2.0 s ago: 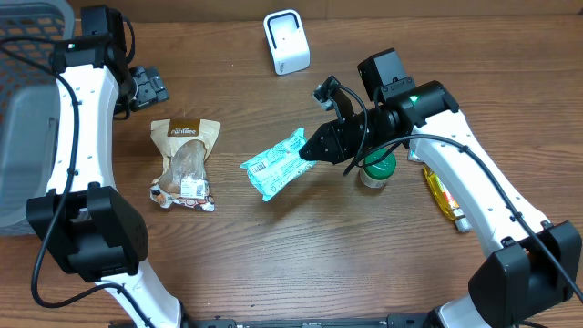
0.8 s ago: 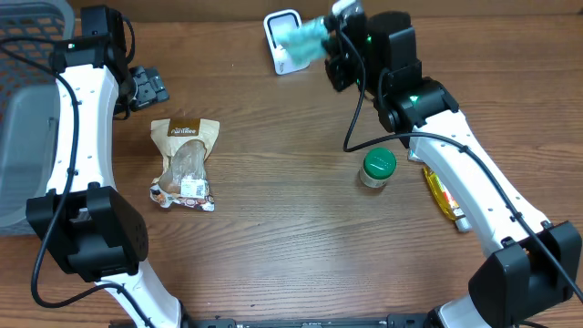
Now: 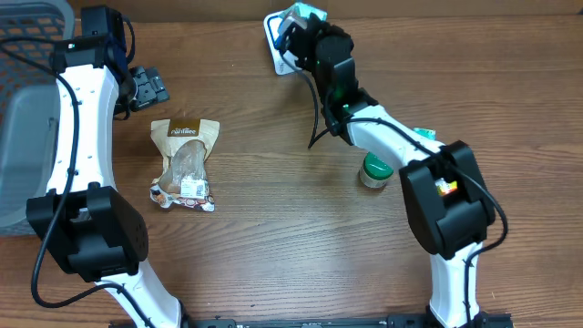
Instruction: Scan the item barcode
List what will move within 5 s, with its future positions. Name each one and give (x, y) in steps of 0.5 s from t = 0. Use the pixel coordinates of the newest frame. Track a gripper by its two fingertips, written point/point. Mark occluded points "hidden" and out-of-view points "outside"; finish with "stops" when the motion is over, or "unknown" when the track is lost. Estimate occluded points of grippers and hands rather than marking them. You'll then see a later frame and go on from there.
teal wipes packet: (302, 18) (296, 30) (290, 42) (288, 45) (289, 39) (308, 118) (318, 160) (319, 162) (320, 164) (332, 167) (353, 168)
robot's right gripper: (311, 21)/(311, 21) (305, 36)/(305, 36) (290, 59)/(290, 59) (290, 60)/(290, 60) (296, 48)/(296, 48) (311, 95)/(311, 95) (309, 143)/(316, 140) (287, 126)/(287, 126) (293, 143)/(295, 144) (323, 161)/(327, 161) (365, 169)/(371, 169)

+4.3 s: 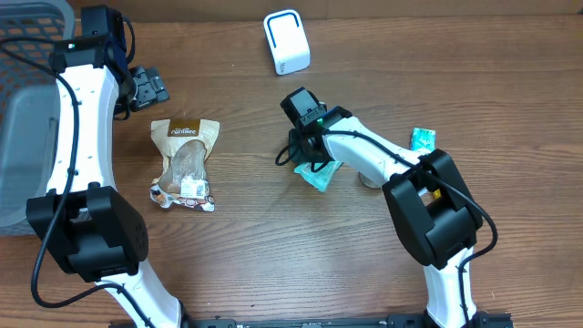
teal wipes packet: (322, 166) (343, 167) (365, 169) (386, 170) stops
beige and brown snack pouch: (184, 164) (184, 164) (184, 164) (184, 164) (184, 164) (184, 164) (184, 164) (183, 164) (216, 153) (262, 144) (279, 144)
green-lidded jar: (377, 168) hidden hidden hidden hidden (418, 179) stops
robot's right gripper: (306, 155)/(310, 155) (351, 167)/(353, 167) (348, 163)/(374, 162) (280, 162)/(309, 162) (223, 171)/(257, 165) (183, 171)/(219, 158) (177, 161)/(217, 147) (179, 166)/(214, 153) (208, 164)/(242, 158) (276, 154)/(313, 160) (274, 133)/(310, 138)

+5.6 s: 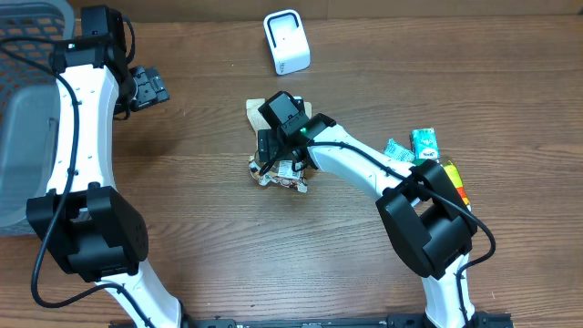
beige and brown snack pouch: (279, 144) (279, 144) (280, 142) (285, 148) (289, 158) (289, 158) (288, 158) (287, 159) (285, 158) stops
robot's right gripper: (267, 148)/(303, 146) (265, 145)/(302, 143) (279, 145)/(293, 145) (290, 154)/(303, 153) (289, 156)/(330, 159) (346, 154)/(355, 156) (306, 190)/(313, 192) (247, 213)/(253, 213) (280, 221)/(286, 221) (266, 200)/(272, 200) (253, 177)/(262, 178)

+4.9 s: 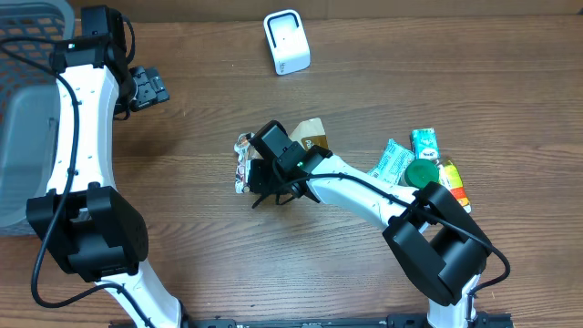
beige and brown snack pouch: (281, 158) (282, 158) (282, 158) (282, 158) (282, 158) (277, 156) (271, 152) (272, 146) (279, 141) (287, 143) (277, 149)
robot's right gripper: (253, 182)/(262, 183) (243, 161)/(257, 159) (303, 120)/(339, 128) (298, 139)/(337, 142) (293, 153)/(331, 155) (291, 160)/(315, 164) (291, 149)/(309, 155) (295, 145)/(301, 148) (299, 129)/(299, 129) (306, 139)/(311, 140) (295, 147)/(328, 150)

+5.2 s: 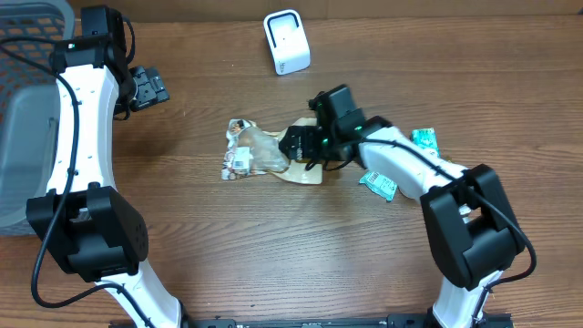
beige and brown snack pouch: (272, 151) (268, 151) (263, 150) (261, 151) (259, 151) (267, 154) (275, 156) (275, 156) (275, 156) (280, 157) (287, 156)
robot's right gripper: (283, 147)/(318, 149) (274, 147)/(311, 151) (303, 143)/(340, 151) (258, 136)/(299, 134) (257, 148)/(296, 146) (280, 153)/(319, 152) (280, 140)/(321, 140) (281, 155)/(321, 153) (281, 156)/(319, 155) (287, 158)/(313, 158) (304, 155)/(319, 156)

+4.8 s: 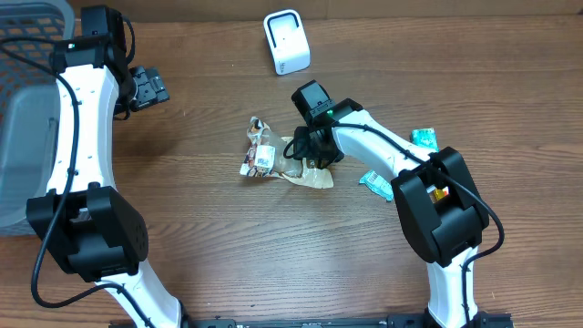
beige and brown snack pouch: (288, 157) (287, 156) (289, 153) (293, 148) (297, 143) (299, 146) (300, 149) (299, 147) (298, 146) (290, 142) (281, 137)
robot's left gripper: (114, 118)/(157, 99) (113, 118)/(157, 99) (114, 118)/(157, 99) (113, 118)/(157, 99) (114, 118)/(157, 99) (113, 118)/(157, 99) (113, 118)/(157, 99) (114, 118)/(157, 99) (113, 118)/(157, 99) (155, 102)/(185, 86) (239, 107)/(269, 103)
robot's right gripper: (301, 154)/(321, 155) (301, 154)/(319, 156) (312, 146)/(319, 147) (316, 127)/(323, 128) (318, 136)/(326, 135) (319, 138)/(327, 137) (320, 140)/(328, 139) (321, 140)/(328, 139) (320, 138)/(326, 138) (313, 135)/(319, 135) (312, 120)/(317, 121)

